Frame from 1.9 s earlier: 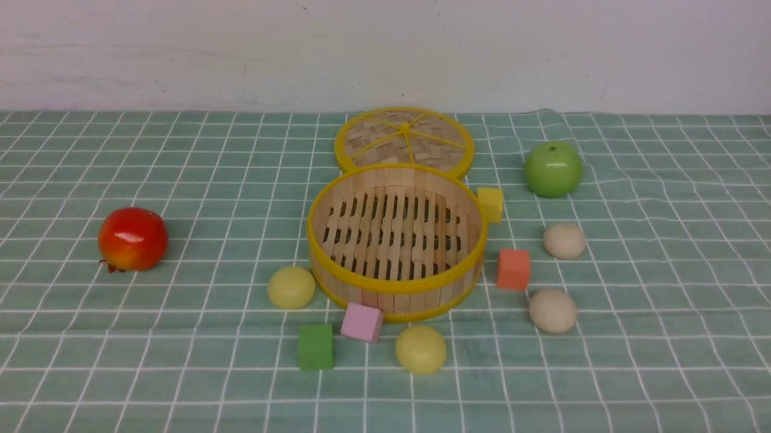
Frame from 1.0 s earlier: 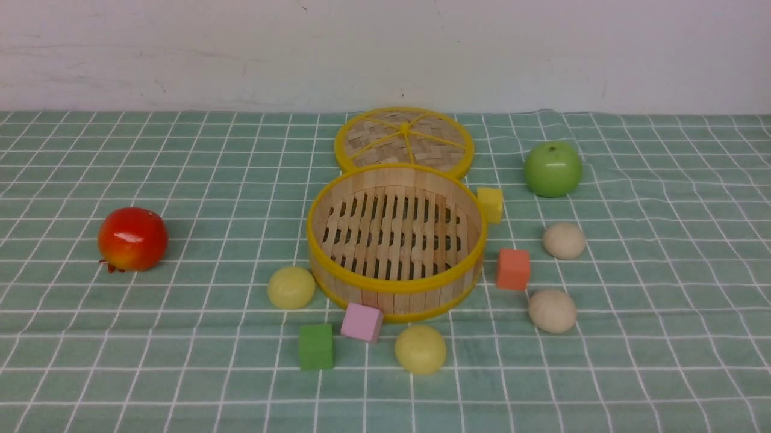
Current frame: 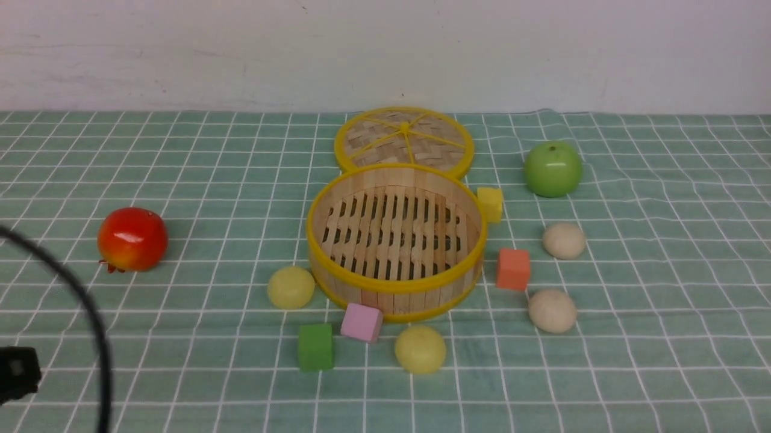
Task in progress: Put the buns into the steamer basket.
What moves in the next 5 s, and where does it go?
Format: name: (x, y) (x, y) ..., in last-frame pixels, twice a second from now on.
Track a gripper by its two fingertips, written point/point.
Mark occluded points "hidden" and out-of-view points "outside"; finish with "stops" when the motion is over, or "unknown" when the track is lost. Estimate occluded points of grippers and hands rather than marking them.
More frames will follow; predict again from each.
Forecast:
yellow bun: (292, 287) (292, 287) (292, 287) (312, 264) (332, 240) (349, 229) (358, 237) hidden hidden hidden (357, 236)
yellow bun: (420, 349) (420, 349) (420, 349) (420, 349) (420, 349) (420, 349) (420, 349) (420, 349) (420, 349) (419, 352) (426, 272)
robot's left gripper: (19, 365)/(19, 365) (236, 313)/(236, 313) (277, 269)/(280, 269) (282, 272)/(301, 277) (291, 280)/(291, 281) (359, 199)/(360, 199) (344, 214)/(364, 220) (424, 320)/(433, 325) (426, 316)/(447, 329) (417, 330)/(432, 341) (433, 279)/(433, 279)

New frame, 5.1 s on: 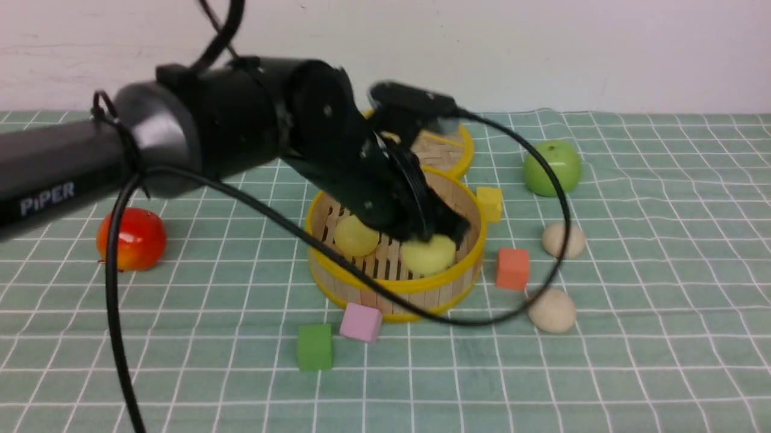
yellow bun: (428, 251) (393, 258) stops
robot's left gripper: (429, 235)/(429, 235) (391, 249)/(396, 251) (380, 160)/(408, 165) (251, 243)/(251, 243) (139, 344)/(139, 344) (147, 360)/(147, 360) stops
robot's right gripper: outside outside outside outside outside outside outside (631, 318)/(642, 315) (537, 300)/(562, 294) (534, 299)/(553, 295) (551, 281)/(552, 281)

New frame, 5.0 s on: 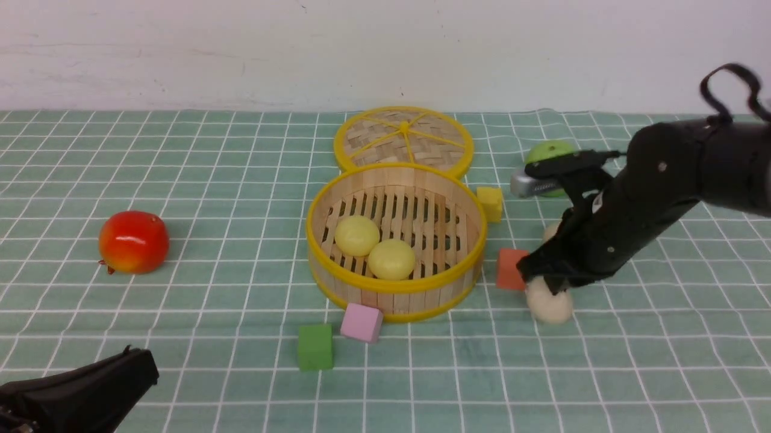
white bun: (549, 300) (478, 246) (445, 236) (438, 237) stops
white bun: (564, 241) (564, 241) (564, 241) (564, 241) (564, 241) (564, 240) (564, 239) (564, 238) (471, 212) (398, 194) (401, 210)
robot's right gripper: (551, 281)/(552, 281) (467, 185)/(469, 185) (443, 221)/(445, 220) (429, 210)/(461, 193) (586, 216)/(611, 214) (562, 227)/(583, 227) (554, 229)/(575, 228) (564, 228)/(565, 228) (490, 158)/(492, 158) (400, 192)/(406, 189) (389, 145)/(424, 133)

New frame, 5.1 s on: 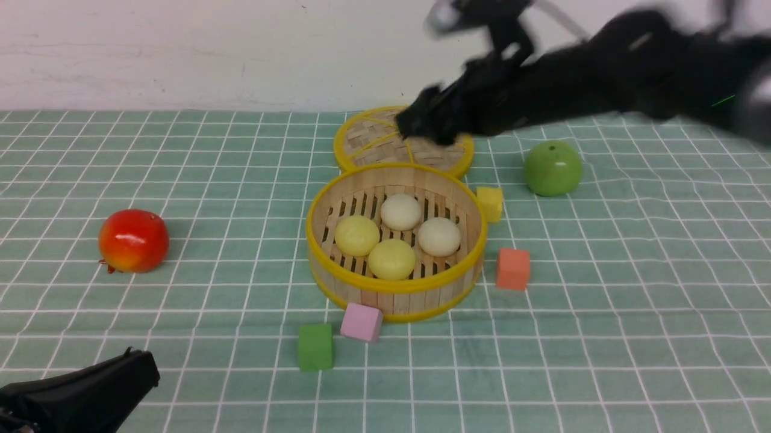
robot's left gripper: (149, 365)/(150, 365) (149, 365)/(150, 365) (149, 365)/(150, 365) (149, 365)/(150, 365) (148, 367)/(150, 368) (148, 367)/(151, 368) (62, 341)/(64, 341) outside stops
robot's right gripper: (403, 124)/(435, 115) (683, 204)/(683, 204) outside outside outside outside stops

